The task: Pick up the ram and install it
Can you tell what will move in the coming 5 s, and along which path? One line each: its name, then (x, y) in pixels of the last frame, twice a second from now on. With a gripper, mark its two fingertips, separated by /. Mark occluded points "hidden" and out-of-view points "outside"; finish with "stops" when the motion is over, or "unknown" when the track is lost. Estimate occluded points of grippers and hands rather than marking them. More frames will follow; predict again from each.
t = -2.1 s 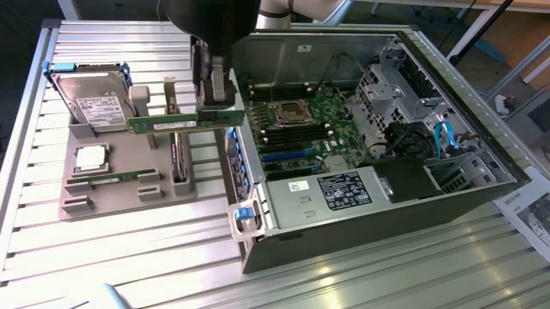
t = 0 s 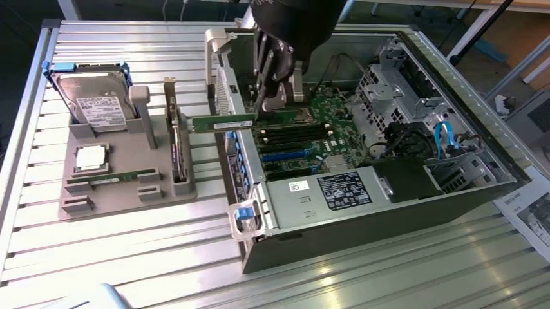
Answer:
green RAM stick: (243, 121) (254, 121) (265, 121) (276, 121) (287, 120) (297, 120) (307, 120) (315, 121) (324, 121) (333, 122) (342, 122)
gripper: (212, 134)/(212, 135) (222, 135)/(222, 136) (231, 136)/(231, 137) (240, 137)/(240, 138) (252, 138)/(251, 139) (263, 140)/(263, 141) (274, 141)/(274, 142) (284, 142)/(284, 143) (294, 144)/(294, 145) (306, 145)/(306, 146) (318, 147)/(318, 148)

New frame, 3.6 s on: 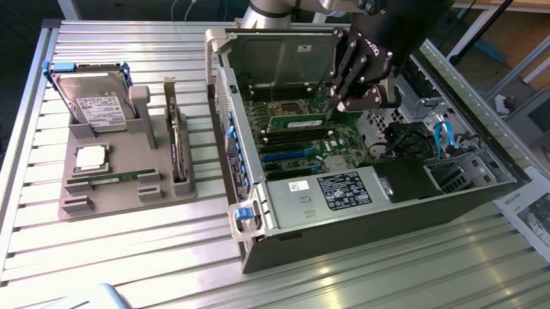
green RAM stick: (316, 121) (326, 121) (335, 122) (343, 122) (348, 122) (353, 123) stops
gripper: (286, 142)/(286, 143) (297, 144)/(297, 145) (308, 145)/(308, 146) (321, 147)/(321, 148) (332, 149)/(332, 150) stops

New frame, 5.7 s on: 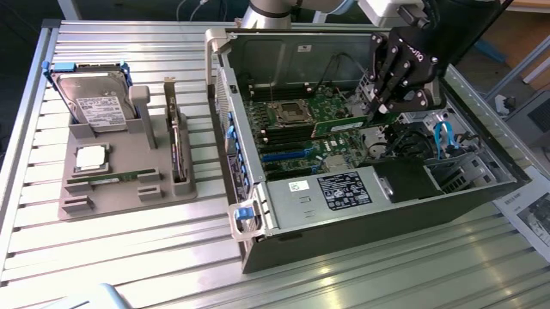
green RAM stick: (356, 124) (356, 124) (358, 123) (359, 123) (359, 122) (354, 117) (348, 108) (344, 101) (338, 92) (332, 84) (328, 80)
gripper: (335, 149)/(335, 150) (335, 149)/(335, 150) (336, 149)/(336, 150) (339, 149)/(339, 151) (339, 149)/(339, 151) (337, 146)/(337, 147) (334, 136)/(334, 137) (331, 129)/(331, 130) (328, 121)/(329, 122) (326, 114)/(326, 115) (324, 109)/(324, 110)

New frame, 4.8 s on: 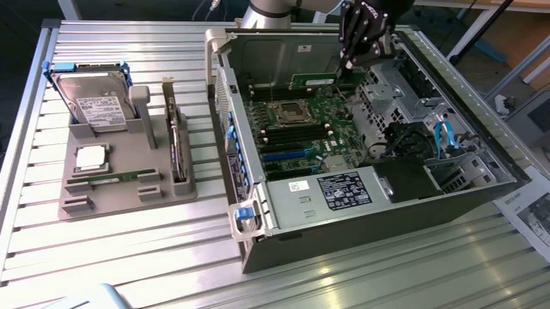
green RAM stick: (328, 80) (328, 80) (327, 80) (327, 81) (325, 85) (323, 89) (321, 94) (317, 101) (314, 106) (312, 110) (310, 114)
gripper: (324, 111)/(324, 111) (324, 109)/(324, 110) (324, 109)/(324, 110) (324, 110)/(324, 110) (323, 114)/(323, 115) (321, 120)/(322, 121) (320, 126)/(320, 126) (317, 134)/(317, 135) (315, 139)/(315, 140) (313, 144)/(313, 145) (311, 149)/(311, 149)

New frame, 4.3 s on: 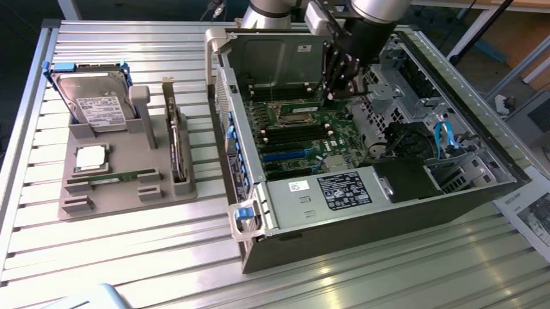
green RAM stick: (313, 108) (311, 112) (309, 116) (306, 120) (304, 125) (303, 127) stops
gripper: (313, 142)/(314, 143) (312, 147)/(312, 147) (310, 151)/(310, 152) (309, 156)/(309, 157) (307, 161)/(307, 162) (307, 164)/(307, 165) stops

